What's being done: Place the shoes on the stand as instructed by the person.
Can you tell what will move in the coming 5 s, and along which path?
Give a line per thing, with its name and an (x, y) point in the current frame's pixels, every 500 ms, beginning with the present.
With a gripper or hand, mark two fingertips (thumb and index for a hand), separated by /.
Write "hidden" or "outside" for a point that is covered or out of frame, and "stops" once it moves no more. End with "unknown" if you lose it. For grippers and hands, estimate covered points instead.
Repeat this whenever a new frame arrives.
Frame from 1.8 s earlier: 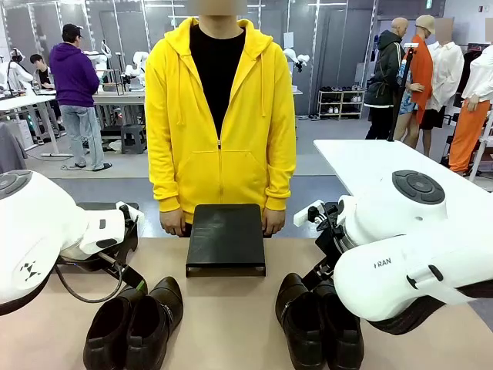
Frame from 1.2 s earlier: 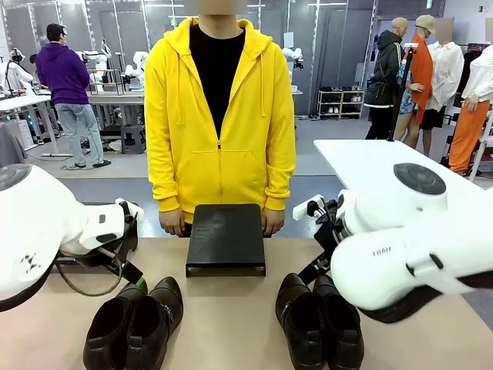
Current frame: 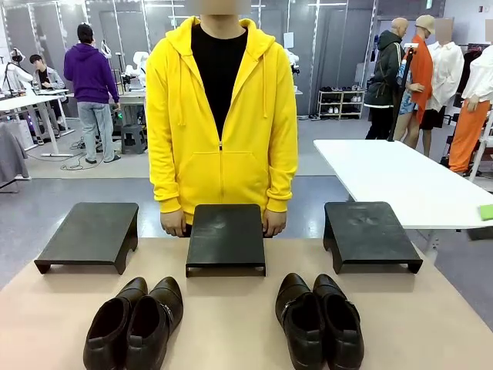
hand on the left: (185, 230)/(182, 237) (189, 229)/(185, 235) (193, 223)/(189, 230) (156, 186)/(149, 196) (109, 142)/(97, 155) (105, 187)/(90, 204) (115, 186)/(101, 205) (118, 182)/(102, 200) (124, 178)/(108, 195) (124, 175)/(108, 191) (115, 176)/(101, 191)
hand on the right: (264, 230)/(267, 237) (267, 231)/(271, 237) (278, 232)/(282, 237) (272, 230)/(276, 235) (262, 227)/(266, 232) (261, 229)/(265, 234) (263, 231)/(267, 237) (267, 232)/(271, 238) (279, 232)/(282, 238) (279, 232)/(281, 238) (266, 231)/(270, 237)
robot's left gripper: outside outside outside outside outside outside outside outside (96, 249)/(49, 268) (127, 288)/(77, 301) (143, 302)/(97, 309)
robot's right gripper: (456, 236)/(465, 216) outside outside outside stops

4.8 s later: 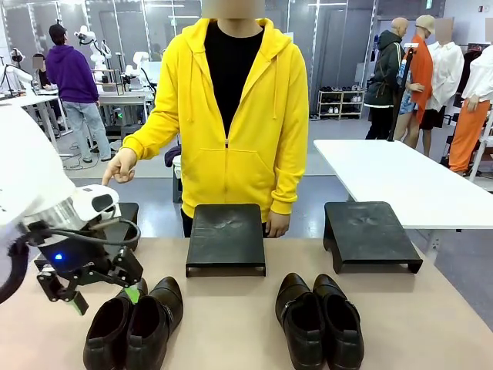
pair of dark leather shoes: (132, 326) (132, 326) (132, 326) (132, 326) (132, 326) (108, 302) (84, 277) (75, 272) (75, 264) (60, 220) (73, 210)
hand on the left: (117, 176)/(102, 190) (112, 177)/(98, 194) (114, 179)/(99, 194) (115, 179)/(100, 194) (116, 179)/(100, 194) (116, 178)/(101, 194) (116, 177)/(102, 194) (116, 177)/(102, 193) (117, 177)/(103, 193) (118, 172)/(105, 183) (120, 168)/(106, 177)
robot's left gripper: (136, 301)/(89, 311) (148, 306)/(104, 312) (150, 319)/(108, 325) (135, 332)/(126, 333) (136, 339)/(128, 340) (131, 332)/(128, 332) (87, 290)/(83, 290) (73, 280)/(69, 280) (74, 275)/(70, 275) (58, 232)/(54, 232) (69, 221)/(66, 221)

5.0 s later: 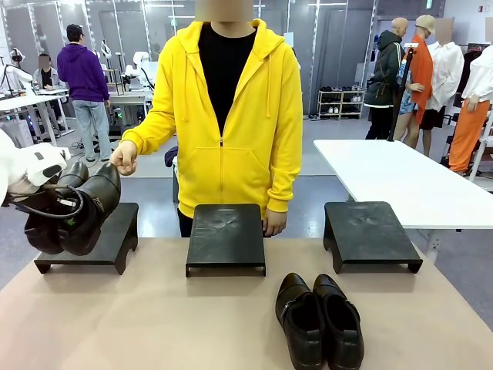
pair of dark leather shoes: (73, 210) (84, 210) (88, 216) (87, 220) (87, 225) stops
hand on the left: (120, 168)/(106, 177) (119, 163)/(106, 173) (116, 159)/(102, 174) (117, 162)/(103, 177) (118, 163)/(104, 178) (129, 167)/(120, 178) (155, 186)/(148, 193) (185, 214)/(180, 219) (196, 214)/(192, 220) (203, 214)/(197, 220) (199, 217)/(195, 223)
hand on the right: (263, 230)/(267, 236) (262, 229)/(266, 234) (260, 228)/(264, 234) (260, 227)/(264, 232) (260, 226)/(264, 231) (261, 224)/(265, 230) (264, 222)/(267, 228) (267, 222)/(270, 227) (274, 225)/(278, 231) (286, 228)/(289, 234) (281, 227)/(284, 233)
robot's left gripper: (69, 221)/(66, 221) (80, 219)/(77, 219) (84, 224)/(81, 224) (83, 229)/(80, 229) (94, 226)/(67, 224) (95, 224)/(64, 221) (93, 219)/(61, 216) (94, 222)/(62, 219) (93, 218)/(61, 215) (63, 181)/(31, 186) outside

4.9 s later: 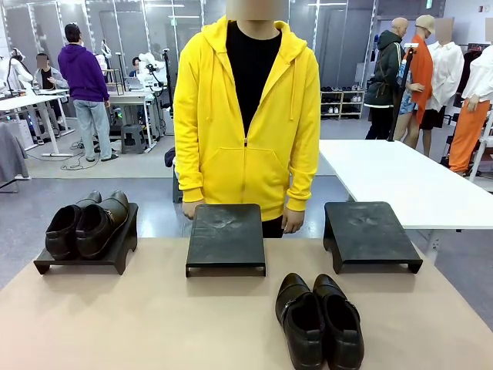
hand on the left: (200, 215)/(196, 221) (195, 224)/(191, 230) (190, 227)/(185, 231) (183, 207)/(178, 212) (174, 156)/(171, 167) (197, 179)/(200, 193) (204, 185)/(208, 200) (204, 183)/(205, 199) stops
hand on the right: (283, 227)/(286, 234) (272, 227)/(276, 232) (265, 227)/(268, 232) (262, 228)/(265, 233) (261, 227)/(265, 232) (265, 228)/(269, 234) (266, 230)/(269, 235) (269, 229)/(272, 235) (275, 228)/(278, 234) stops
robot's right gripper: outside outside outside outside outside outside outside (399, 222)/(382, 204) (354, 249)/(320, 247) (348, 282)/(309, 282) (342, 307)/(302, 306)

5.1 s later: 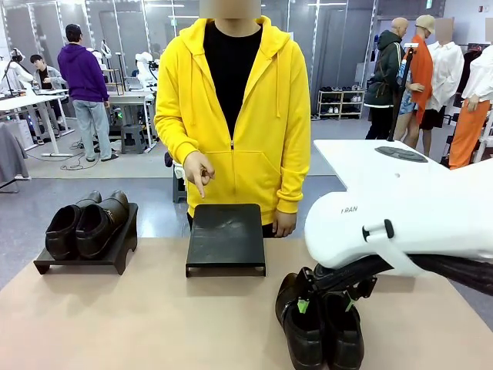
pair of dark leather shoes: (320, 323) (320, 323) (320, 323) (320, 323) (320, 323) (322, 311) (324, 281) (296, 227) (266, 214) (235, 211) (226, 216)
hand on the left: (203, 181)/(203, 197) (204, 180)/(205, 197) (204, 180)/(205, 196) (205, 180)/(205, 196) (205, 180)/(206, 196) (206, 180)/(206, 196) (206, 180)/(206, 196) (206, 179)/(206, 195) (206, 172)/(206, 188) (206, 164)/(206, 178) (203, 164)/(204, 179)
robot's right gripper: (342, 309)/(302, 309) (343, 319)/(302, 316) (326, 329)/(316, 328) (326, 332)/(317, 332) (323, 332)/(319, 332) (323, 332)/(319, 332) (328, 293)/(324, 293) (306, 227)/(303, 228) (257, 210)/(254, 210) (233, 216)/(230, 216) (223, 222)/(221, 222)

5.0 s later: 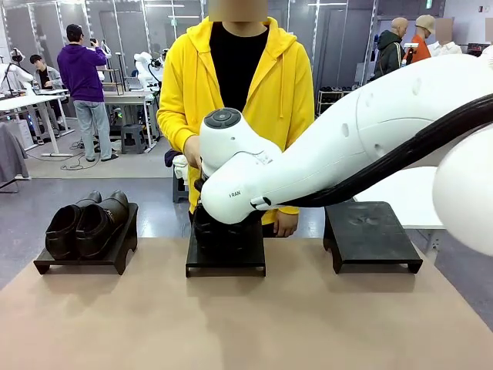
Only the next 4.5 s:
hand on the left: (203, 164)/(204, 179) (203, 166)/(204, 181) (204, 169)/(204, 183) (198, 185)/(197, 196) (192, 213)/(190, 220) (194, 226)/(191, 231) (194, 228)/(191, 233) stops
robot's right gripper: (223, 222)/(221, 222) (224, 228)/(222, 228) (234, 228)/(216, 228) (237, 222)/(215, 222) (240, 219)/(209, 218) (240, 219)/(209, 218) (240, 219)/(209, 218) (244, 215)/(213, 213) (262, 205)/(229, 188) (330, 196)/(317, 157)

